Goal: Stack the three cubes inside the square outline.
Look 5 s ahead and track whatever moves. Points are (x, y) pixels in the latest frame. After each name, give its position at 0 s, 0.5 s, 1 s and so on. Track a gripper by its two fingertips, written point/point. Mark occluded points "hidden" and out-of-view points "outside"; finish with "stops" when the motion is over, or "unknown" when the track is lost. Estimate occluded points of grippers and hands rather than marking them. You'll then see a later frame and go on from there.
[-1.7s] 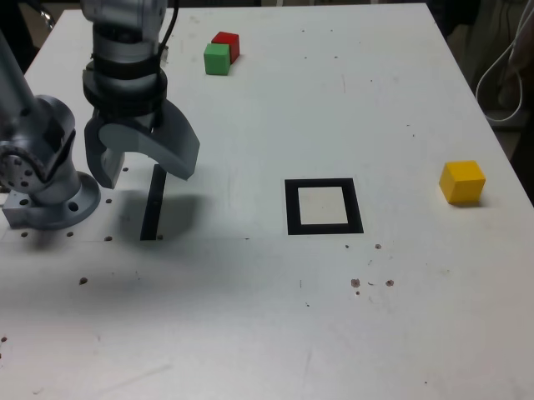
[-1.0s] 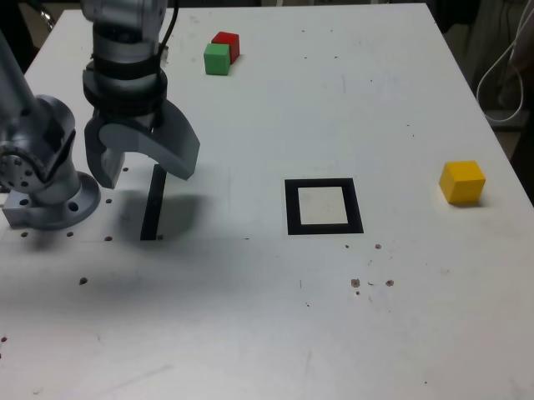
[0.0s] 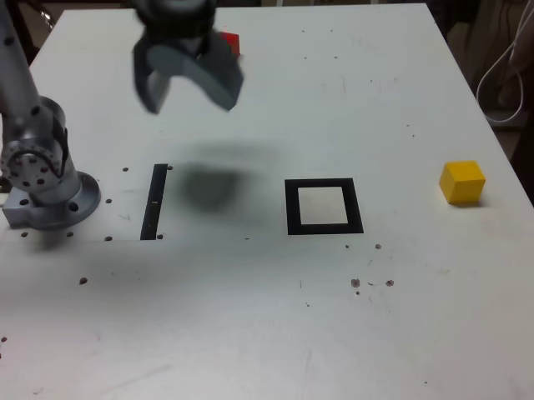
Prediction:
red cube: (225, 47) (225, 47) (225, 47) (225, 47) (225, 47) (225, 47) (225, 47) (225, 47) (225, 47) (224, 49) (229, 32)
gripper: (231, 124)/(162, 103) (266, 52)/(202, 35) (278, 7)/outside (259, 16)/outside (251, 34)/(204, 13) (252, 54)/(207, 36) (248, 61)/(209, 46) (242, 56)/(213, 46) (239, 52)/(213, 43) (231, 50)/(216, 46) (234, 33)/(221, 30)

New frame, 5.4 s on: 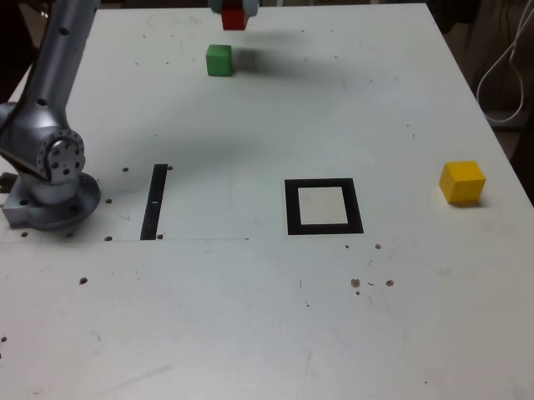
red cube: (234, 15) (239, 17) (249, 62) (280, 109) (312, 156) (319, 182) (318, 192) (319, 196) stops
gripper: (243, 11)/(229, 8) (248, 18)/(233, 14) (259, 61)/(242, 56) (286, 111)/(267, 108) (318, 149)/(298, 147) (324, 181)/(305, 177) (335, 192)/(301, 185) (365, 196)/(299, 183) (365, 167)/(294, 156) (423, 113)/(343, 101) (492, 137)/(412, 130)

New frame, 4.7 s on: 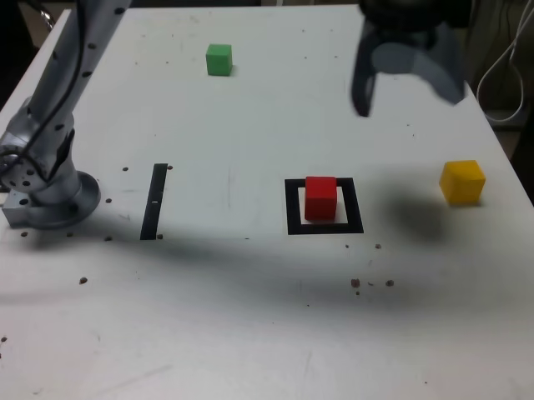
yellow cube: (462, 182) (462, 182) (462, 182) (462, 182) (462, 182) (458, 180) (450, 176) (420, 150) (366, 130) (325, 138) (317, 150)
gripper: (452, 117)/(371, 103) (506, 145)/(426, 140) (491, 172)/(418, 163) (497, 200)/(433, 192) (475, 197)/(437, 192) (462, 190)/(445, 187) (451, 189)/(446, 188) (431, 140)/(424, 139) (361, 126)/(352, 124) (316, 143)/(308, 141) (314, 160)/(306, 158)

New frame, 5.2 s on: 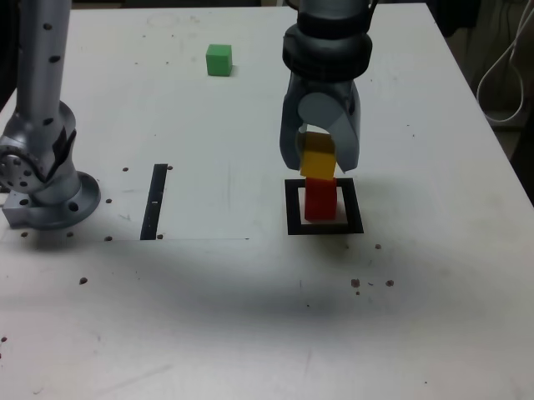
yellow cube: (318, 156) (319, 165) (320, 175) stops
gripper: (317, 161)/(309, 160) (316, 176)/(305, 175) (342, 187)/(311, 183) (375, 191)/(300, 176) (354, 144)/(279, 129) (308, 71)/(239, 56) (253, 42)/(193, 31) (251, 53)/(198, 40) (245, 65)/(198, 50) (236, 71)/(198, 59) (220, 69)/(205, 65)

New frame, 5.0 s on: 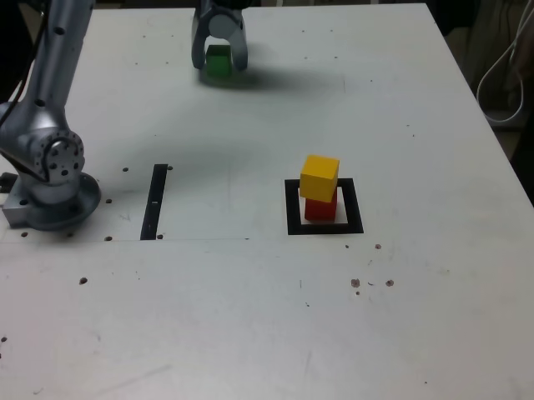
green cube: (219, 60) (227, 43) (234, 27) (282, 47) (312, 80) (308, 121) (308, 143) (310, 151) (311, 156) stops
gripper: (220, 69)/(205, 65) (215, 69)/(215, 69) (227, 37)/(227, 37) (274, 59)/(274, 59) (301, 95)/(301, 95) (292, 134)/(292, 134) (293, 153)/(293, 153) (310, 164)/(298, 159) (362, 188)/(290, 156) (358, 175)/(282, 144) (284, 130)/(207, 102)

